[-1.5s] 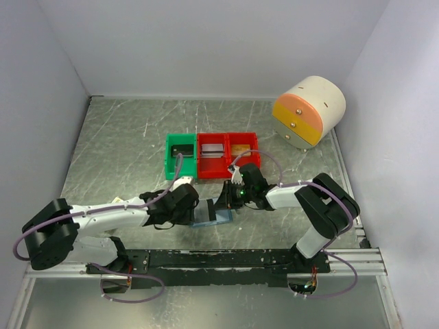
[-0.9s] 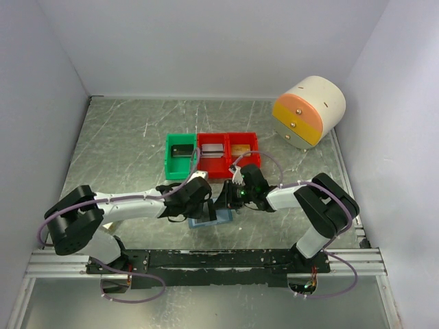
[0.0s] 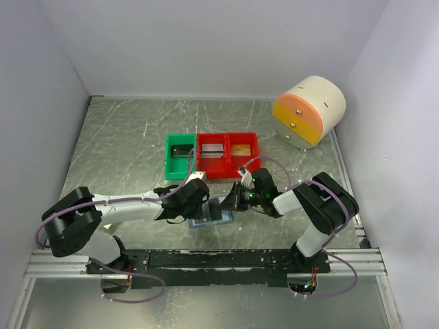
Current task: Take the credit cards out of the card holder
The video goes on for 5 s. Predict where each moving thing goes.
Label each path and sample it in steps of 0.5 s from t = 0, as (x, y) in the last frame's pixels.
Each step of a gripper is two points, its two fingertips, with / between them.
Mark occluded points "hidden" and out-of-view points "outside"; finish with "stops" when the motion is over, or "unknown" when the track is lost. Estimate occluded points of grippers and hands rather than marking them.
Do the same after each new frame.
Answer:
black credit card: (215, 208) (215, 209) (214, 209) (213, 209) (214, 207) (214, 207) (215, 206) (220, 195) (220, 194) (214, 202) hidden
robot's left gripper: (199, 214)/(202, 214) (199, 214)/(202, 214) (199, 214)/(202, 214) (199, 214)/(202, 214) (198, 214)/(201, 215) (197, 215)/(200, 215) (197, 215)/(200, 215) (190, 213)/(199, 215) (151, 179)/(174, 177) (122, 174)/(145, 167) (116, 169)/(140, 163)
robot's right gripper: (218, 207)/(219, 208) (214, 207)/(217, 208) (211, 208)/(212, 209) (209, 210)/(210, 210) (213, 206)/(214, 206) (213, 208)/(215, 209) (213, 206)/(214, 206) (222, 193)/(222, 193) (221, 195)/(222, 195) (216, 204)/(216, 203) (196, 173)/(196, 172)

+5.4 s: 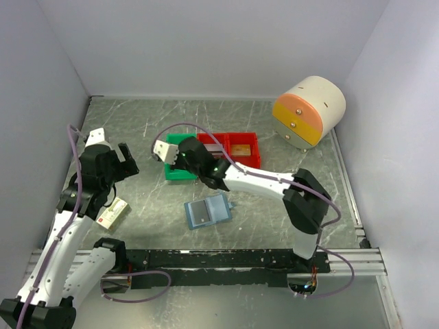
robot's right gripper: (180, 152)/(181, 152) (180, 155)/(180, 154) (183, 149)/(183, 149) (183, 145)/(184, 145) (184, 146)/(184, 146) (184, 148)/(184, 146) (184, 153)/(185, 142) (184, 155)/(184, 142) (180, 152)/(183, 135) (184, 145)/(206, 132) (203, 181)/(221, 177)

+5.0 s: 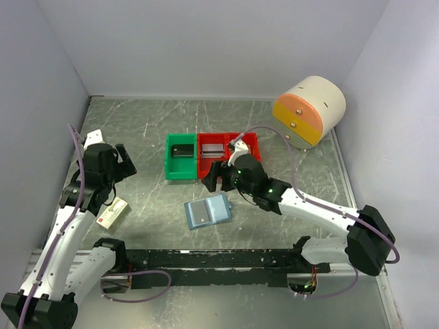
robot's right gripper: (202, 180)/(220, 176) (198, 204)/(210, 199) (190, 207)/(203, 202) stops

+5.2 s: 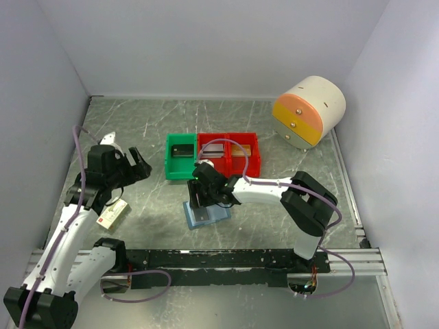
robot's left gripper: (131, 175)/(151, 168) (177, 211)/(186, 209) (186, 222)/(194, 219) (188, 220)/(195, 217) (185, 219)/(192, 216) (185, 220)/(192, 217) (185, 217)/(194, 213) (189, 216)/(198, 212) (195, 215)/(202, 212) (201, 215)/(201, 214) (201, 212)/(201, 212)
robot's right gripper: (191, 205)/(204, 202) (191, 205)/(203, 202) (191, 205)/(204, 202) (191, 205)/(204, 202) (191, 205)/(204, 202) (191, 205)/(204, 202) (192, 204)/(204, 202) (192, 204)/(204, 202) (193, 204)/(204, 201) (195, 204)/(206, 202) (198, 198)/(214, 196)

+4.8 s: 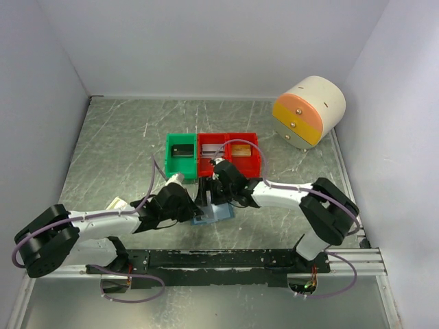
robot's left gripper: (203, 213)/(203, 213) (198, 206)/(199, 206) (203, 209)/(214, 209) (209, 212)/(222, 213) (194, 210)/(209, 210) (204, 206)/(213, 206) stops
robot's right gripper: (195, 202)/(211, 200) (211, 191)/(229, 192) (220, 187)/(238, 190) (221, 188)/(238, 190) (212, 196)/(217, 196) (215, 203)/(218, 203) (216, 202)/(219, 202) (217, 202)/(220, 202) stops

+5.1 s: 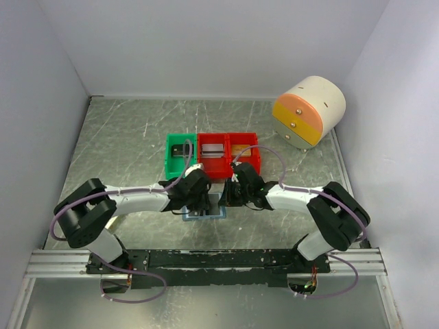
robot's left gripper: (205, 207)/(211, 206) (206, 209)/(210, 208) (207, 210)/(208, 209) (208, 210)/(208, 210) (204, 210)/(204, 210) (201, 211)/(201, 211) (204, 208)/(205, 208) (200, 207)/(206, 204) (199, 211)/(206, 208) stops

